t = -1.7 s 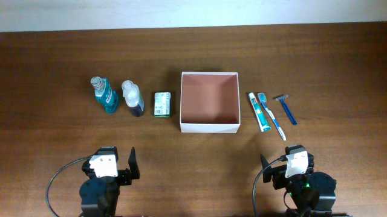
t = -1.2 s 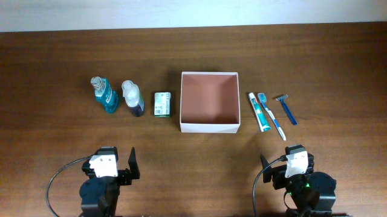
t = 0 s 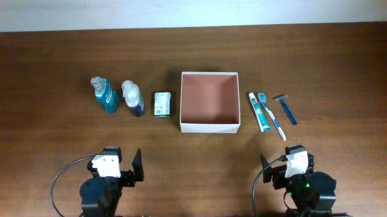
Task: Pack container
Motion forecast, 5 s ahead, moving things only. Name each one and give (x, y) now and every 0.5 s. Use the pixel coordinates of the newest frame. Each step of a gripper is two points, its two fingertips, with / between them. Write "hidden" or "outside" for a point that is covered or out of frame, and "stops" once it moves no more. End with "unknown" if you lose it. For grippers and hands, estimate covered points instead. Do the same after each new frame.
teal mouthwash bottle: (105, 95) (105, 95) (105, 95) (105, 95) (105, 95) (98, 79) (91, 63) (143, 74) (195, 84) (227, 90) (227, 89)
left gripper: (106, 148)/(139, 148) (85, 94)/(115, 96) (64, 41)/(90, 44) (77, 62)/(97, 64) (90, 83)/(104, 83) (82, 69)/(95, 70) (74, 55)/(86, 57) (131, 66)/(144, 70) (189, 76)/(202, 82) (220, 80)/(234, 86) (151, 71)/(171, 75)

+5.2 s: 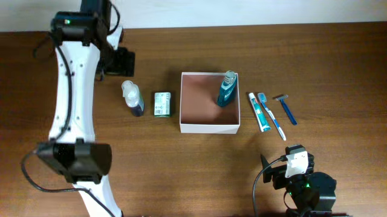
clear bottle with purple liquid: (133, 98) (133, 98) (155, 91) (178, 83) (198, 79) (205, 88) stops
green and white soap box: (162, 104) (162, 104) (162, 104) (162, 104) (162, 104) hidden (162, 104) (162, 104) (161, 104) (163, 102) (176, 93)
left gripper: (108, 66)/(131, 70) (122, 89)/(138, 90) (146, 85)/(161, 87) (170, 81)/(184, 84) (191, 80)/(204, 84) (197, 87)/(212, 91) (191, 84)/(207, 89) (177, 92)/(194, 96) (162, 100)/(180, 102) (154, 104)/(172, 105) (166, 93)/(185, 95)

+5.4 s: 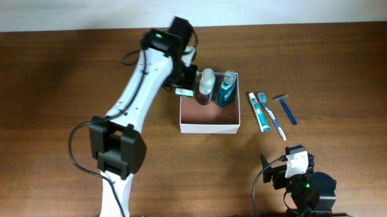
green and white soap box: (186, 85) (194, 103) (199, 115) stops
teal and white toothpaste tube: (259, 112) (259, 112) (259, 112) (259, 112) (259, 112) (259, 112) (259, 112) (259, 112) (259, 112) (263, 115) (252, 112)
left gripper: (175, 85)/(195, 87) (171, 81)/(194, 83) (148, 68)/(178, 71) (79, 62)/(128, 71) (18, 79)/(85, 98) (13, 84)/(83, 100) stops
right gripper: (261, 154)/(287, 147) (261, 154)/(287, 147) (262, 154)/(288, 147) (264, 152)/(289, 146) (262, 150)/(288, 144) (261, 135)/(290, 130) (260, 109)/(284, 104) (251, 103)/(266, 97) (251, 111)/(265, 108) (256, 114)/(269, 112) (248, 114)/(258, 110)

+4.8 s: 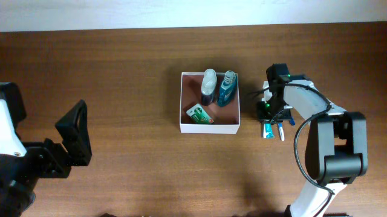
teal and white toothpaste tube: (267, 119) (233, 105) (217, 104) (215, 113) stops
blue and white toothbrush: (277, 115) (277, 115) (277, 115) (277, 115) (277, 115) (276, 114) (271, 108) (233, 88) (222, 97) (213, 108) (207, 116)
right gripper: (261, 116)/(272, 115) (234, 112)/(242, 105) (221, 107)/(228, 97) (226, 100)/(237, 93) (272, 95)/(286, 93) (268, 111)/(282, 110) (265, 105)/(276, 104) (235, 95)/(241, 90) (249, 88)/(258, 82) (267, 82)/(278, 75) (279, 82)/(291, 76)

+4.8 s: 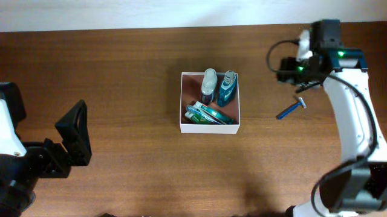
blue disposable razor: (291, 108) (292, 110) (292, 112) (267, 92) (229, 84) (212, 108) (213, 115) stops
right gripper: (279, 77)/(291, 70) (281, 91)/(293, 89) (283, 105)/(294, 109) (264, 100)/(271, 97) (232, 97)/(237, 88) (213, 109)/(221, 103) (219, 104)/(229, 96) (262, 99)/(270, 84) (298, 117)/(315, 99) (268, 148)/(305, 139) (252, 162)/(283, 151)

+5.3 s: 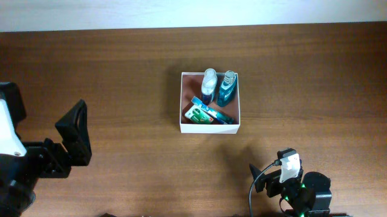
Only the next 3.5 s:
left gripper: (13, 83)/(83, 100) (8, 90)/(73, 103) (1, 98)/(60, 107) (82, 131)/(119, 132) (109, 145)/(138, 146) (114, 149)/(141, 150) stops

